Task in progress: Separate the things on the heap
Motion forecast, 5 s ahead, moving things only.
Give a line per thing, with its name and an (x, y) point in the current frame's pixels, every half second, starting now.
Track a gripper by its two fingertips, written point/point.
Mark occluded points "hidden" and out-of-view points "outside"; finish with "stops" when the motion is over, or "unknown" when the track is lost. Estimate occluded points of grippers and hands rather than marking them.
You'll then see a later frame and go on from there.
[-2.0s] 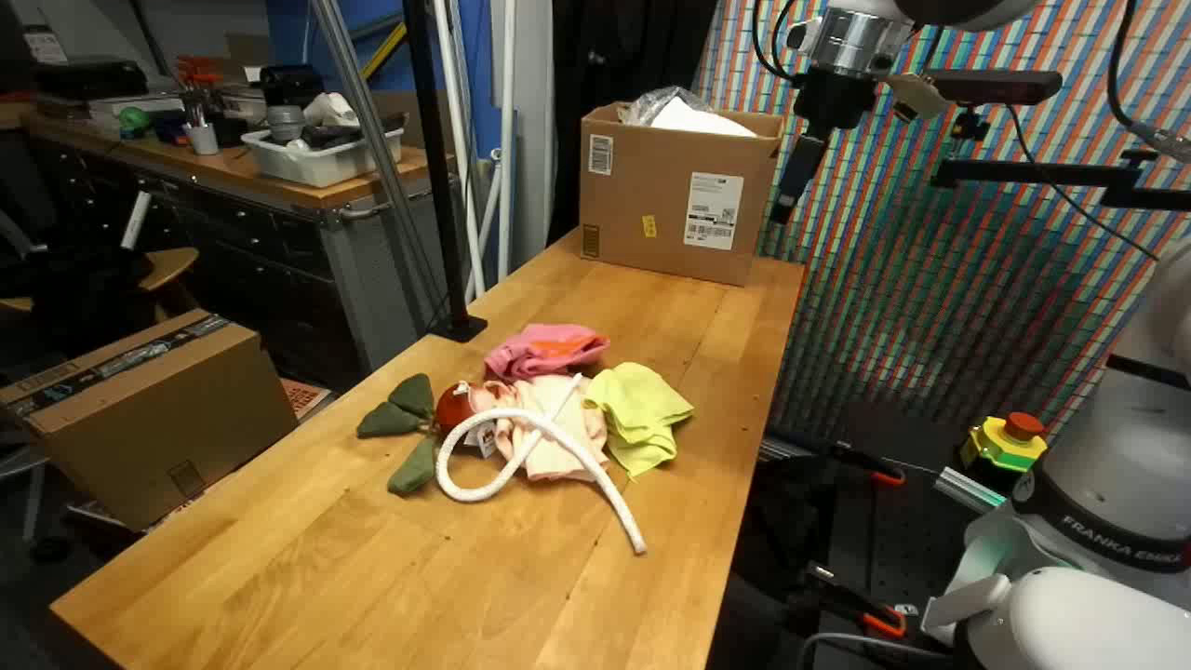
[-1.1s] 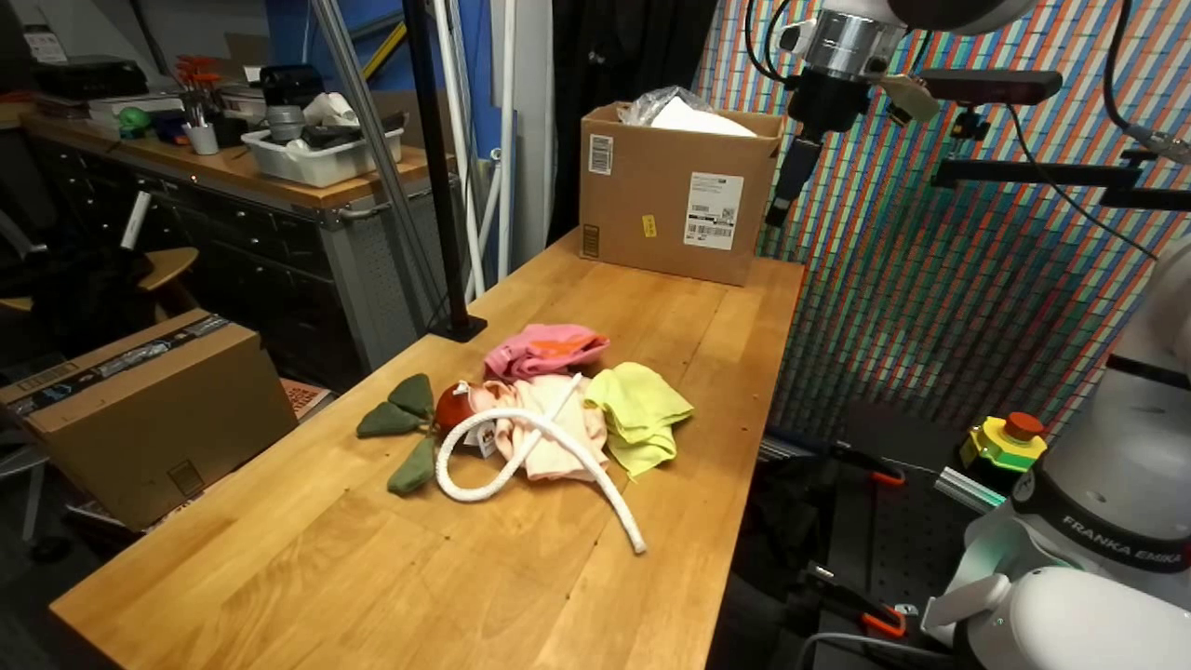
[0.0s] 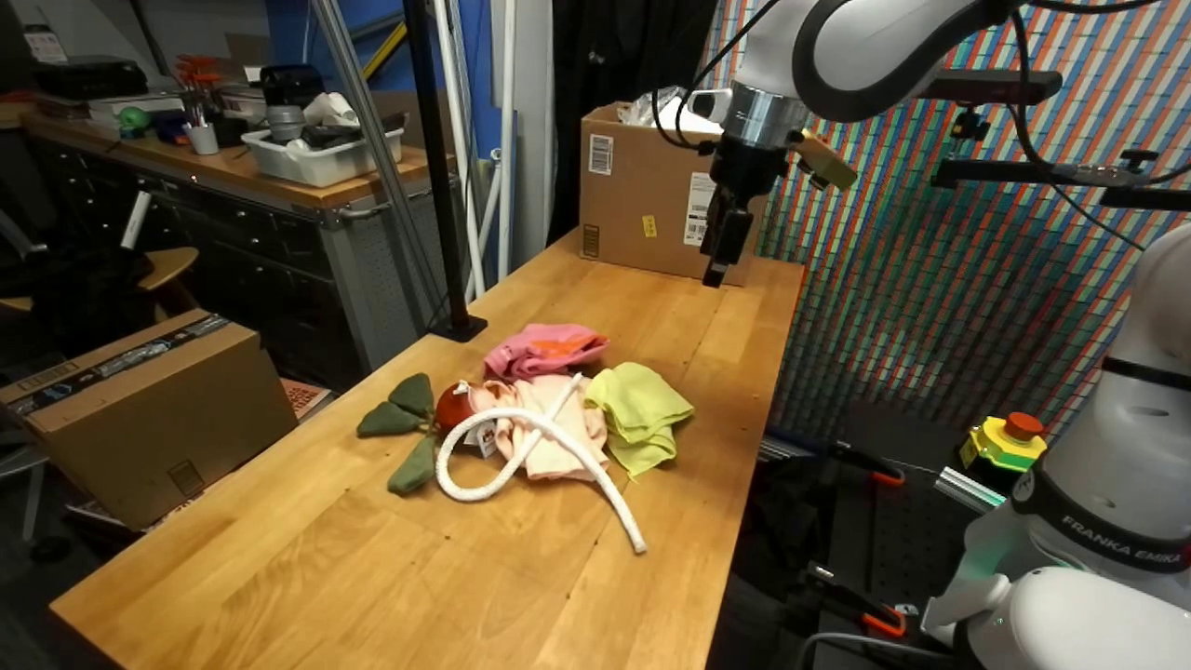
yellow-green cloth: (636, 415) (636, 415) (636, 415) (636, 415) (636, 415) (636, 415) (637, 415) (638, 415) (638, 414) (646, 411) (663, 397)
gripper: (706, 253)/(710, 283) (697, 297)/(704, 328) (675, 327)/(684, 359) (652, 345)/(660, 378) (636, 365)/(643, 400) (634, 381)/(641, 417) (637, 393)/(644, 428) (637, 398)/(643, 434) (637, 406)/(642, 435) (644, 412)/(646, 422) (674, 403)/(676, 409)

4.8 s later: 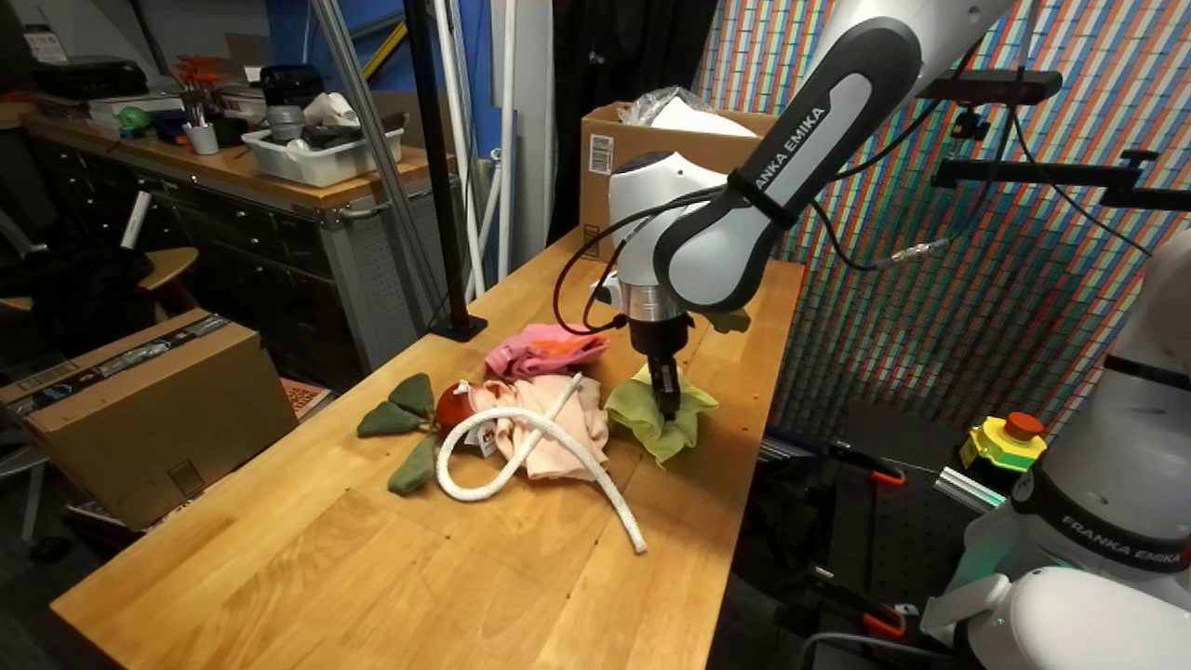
yellow-green cloth: (661, 411) (668, 375) (678, 333) (690, 295) (704, 262) (710, 234) (708, 228) (704, 244) (700, 261) (698, 272) (698, 272)
gripper: (664, 412)/(665, 418) (673, 374)/(675, 380) (679, 322)/(680, 328) (696, 294)/(697, 299) (708, 261)/(708, 267) (717, 234)/(716, 240) (711, 222)/(709, 227) (711, 207)/(703, 224) (703, 203)/(687, 236) (655, 243)/(644, 273) (622, 279)/(620, 309)

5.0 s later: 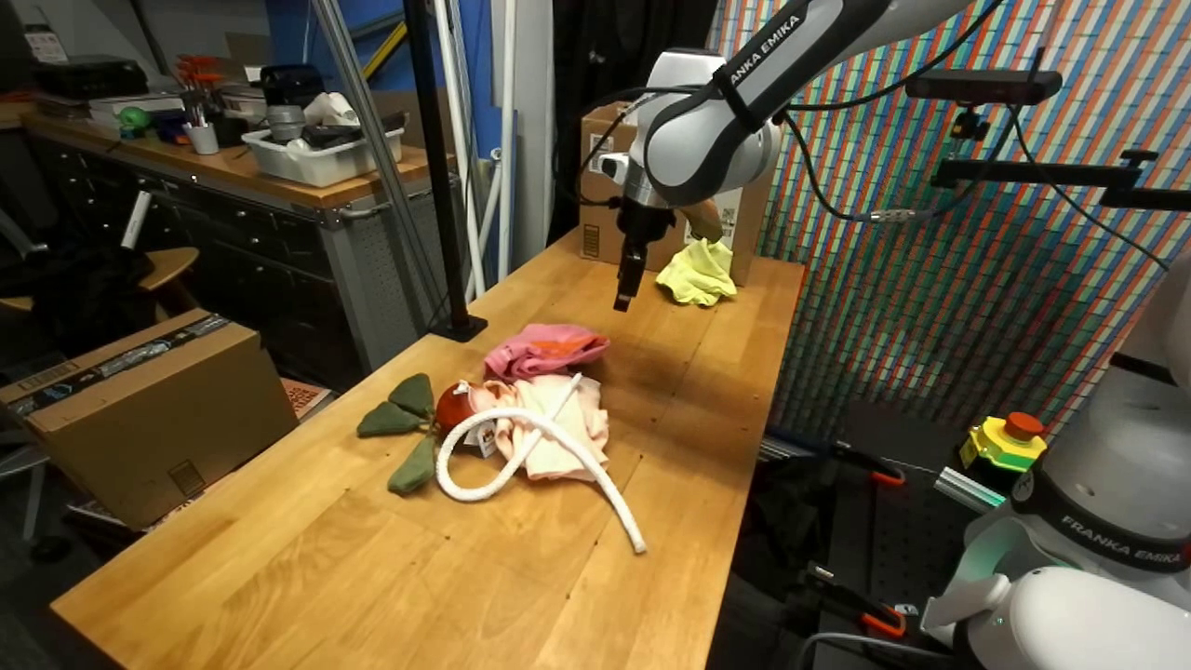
pink cloth: (545, 352) (545, 352) (545, 352) (544, 352) (542, 352) (541, 346) (539, 337) (540, 327) (579, 294) (570, 301) (562, 309)
gripper: (622, 279)/(620, 309) (607, 301)/(611, 332) (596, 317)/(604, 350) (595, 332)/(609, 364) (593, 328)/(609, 356) (584, 337)/(588, 346) (583, 337)/(584, 340) (576, 282)/(576, 286) (584, 237)/(583, 240) (586, 233)/(584, 252) (598, 220)/(591, 263)

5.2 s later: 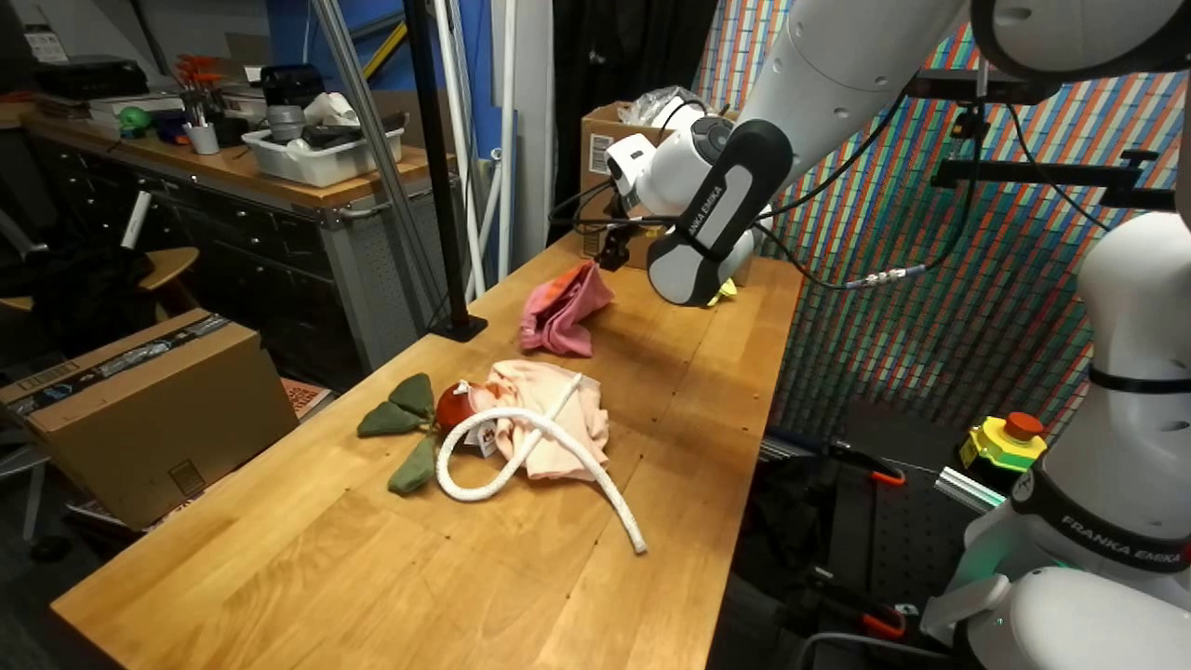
gripper: (605, 215)/(597, 260) (618, 199)/(610, 245) (634, 234)/(630, 276) (646, 267)/(646, 303) (668, 311)/(681, 342) (682, 331)/(698, 357) (680, 354)/(690, 376) (662, 371)/(667, 398) (650, 376)/(653, 412) (639, 373)/(641, 415) (625, 377)/(617, 418)

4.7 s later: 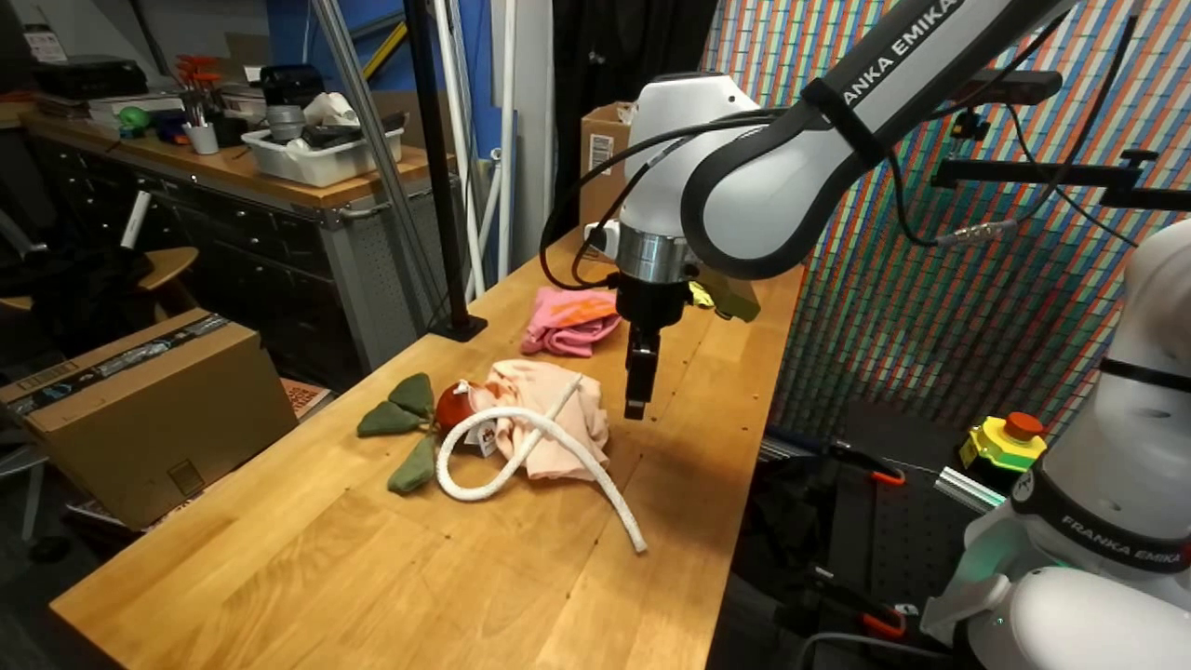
gripper: (635, 373)/(633, 415) (621, 382)/(611, 424) (613, 410)/(595, 454) (609, 439)/(586, 488) (600, 438)/(578, 491) (589, 431)/(568, 485) (572, 419)/(552, 475) (567, 409)/(548, 463) (564, 403)/(545, 457) (558, 414)/(546, 446) (552, 429)/(550, 435)

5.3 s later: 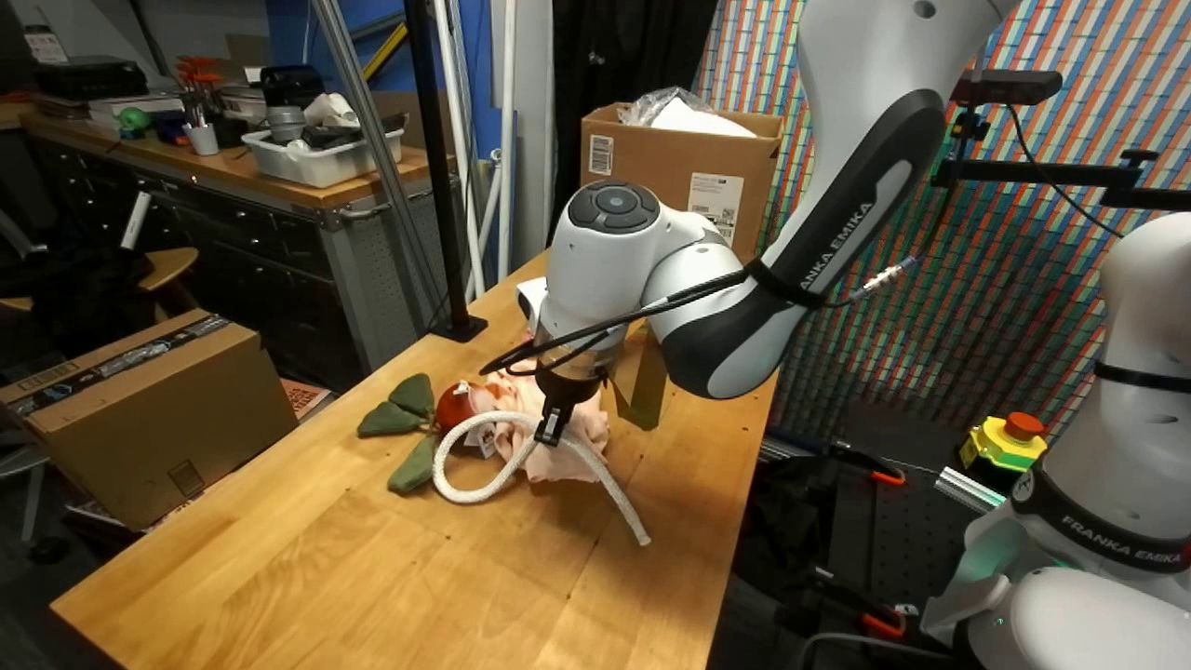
white rope: (536, 460) (542, 476) (548, 492) (551, 505) (551, 517) (550, 544) (545, 568) (532, 576) (519, 584) stops
gripper: (550, 432)/(548, 438) (549, 433)/(548, 439) (560, 474)/(558, 480) (554, 506)/(553, 513) (545, 520)/(544, 527) (542, 563)/(541, 569) (562, 608)/(562, 614) (575, 635)/(577, 653) (578, 610)/(586, 666) (553, 537)/(562, 601) (536, 491)/(542, 556)

